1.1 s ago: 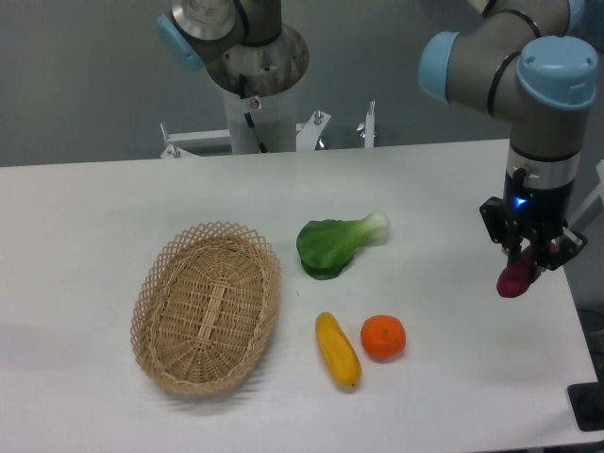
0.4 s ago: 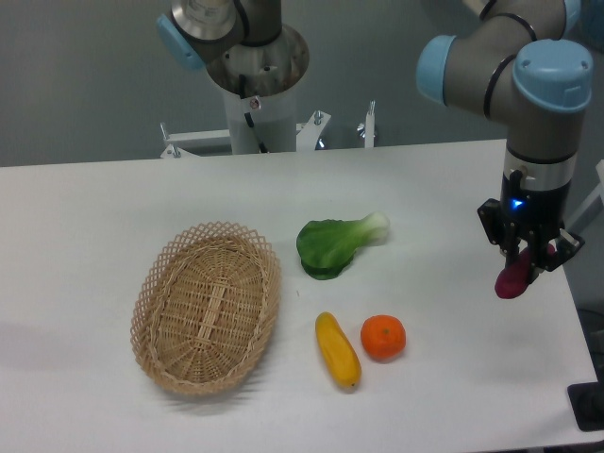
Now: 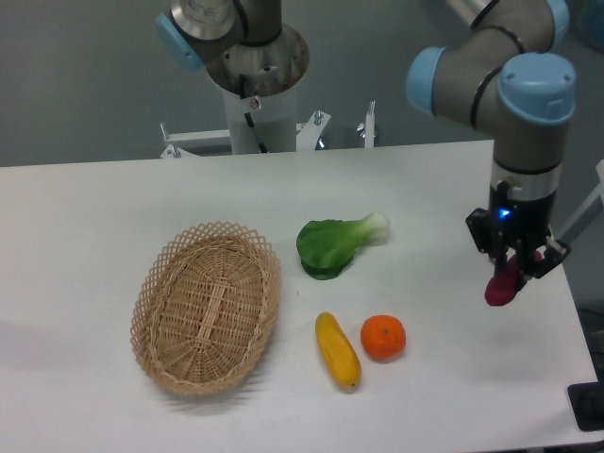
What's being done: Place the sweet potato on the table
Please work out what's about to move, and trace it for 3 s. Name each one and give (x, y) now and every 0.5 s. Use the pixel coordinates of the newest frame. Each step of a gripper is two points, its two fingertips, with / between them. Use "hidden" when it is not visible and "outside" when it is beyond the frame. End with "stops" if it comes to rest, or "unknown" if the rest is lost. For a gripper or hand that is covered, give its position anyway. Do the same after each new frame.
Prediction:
purple sweet potato: (513, 278) (491, 300) (466, 304) (456, 295) stops
gripper: (518, 281)/(503, 274) (495, 306)/(481, 301) (470, 310)/(459, 306) (457, 297)/(448, 291) (472, 304)/(438, 279) (526, 315)/(472, 296) (591, 301)/(524, 286)

